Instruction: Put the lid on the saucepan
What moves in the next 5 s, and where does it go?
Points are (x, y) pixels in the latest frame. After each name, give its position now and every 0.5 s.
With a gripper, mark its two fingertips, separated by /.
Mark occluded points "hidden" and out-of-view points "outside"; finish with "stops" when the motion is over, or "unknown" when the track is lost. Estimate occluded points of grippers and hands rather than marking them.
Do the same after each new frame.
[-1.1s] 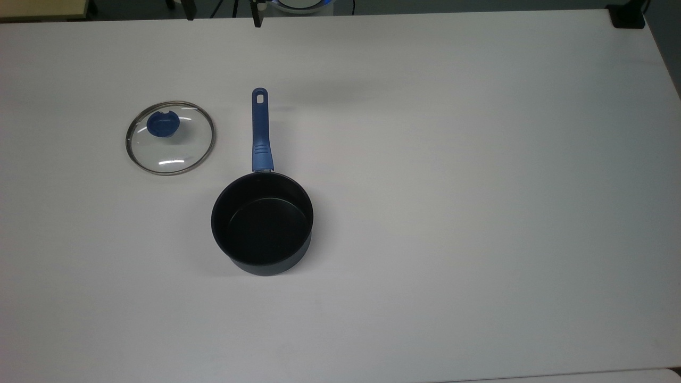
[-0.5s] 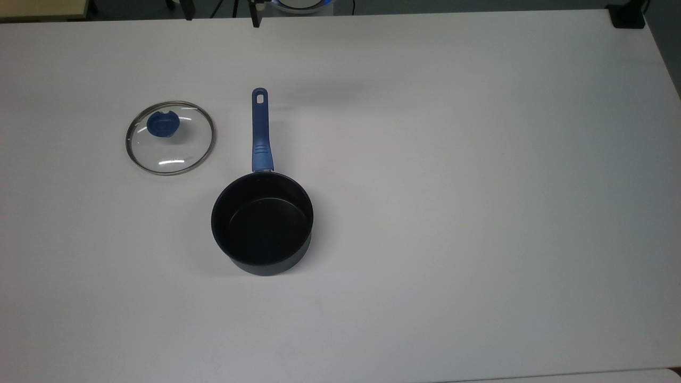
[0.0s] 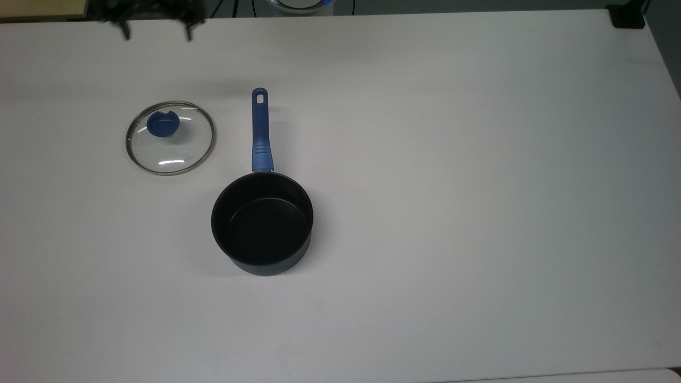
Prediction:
glass lid with blue knob: (170, 137) (169, 139) (167, 144) (165, 146) (165, 146) (172, 141) (159, 111) (192, 135) (233, 176) (255, 208) (262, 212)
gripper: (132, 34)/(189, 36) (119, 94)/(168, 99) (136, 129)/(177, 136) (139, 133)/(180, 141) (133, 137)/(179, 146) (148, 140)/(181, 145) (133, 108)/(164, 114) (142, 111)/(179, 119) (220, 189)/(253, 199) (228, 204)/(260, 214) (232, 205)/(265, 215)

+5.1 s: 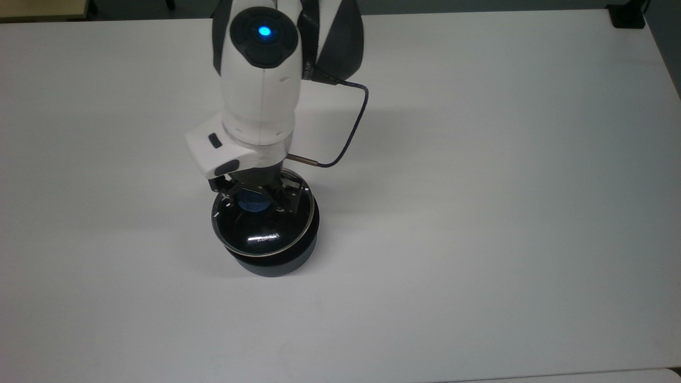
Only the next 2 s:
gripper: (234, 206)/(267, 215) (240, 211)/(281, 223) (238, 211)/(290, 226) (167, 129)/(224, 154) outside/(240, 19)

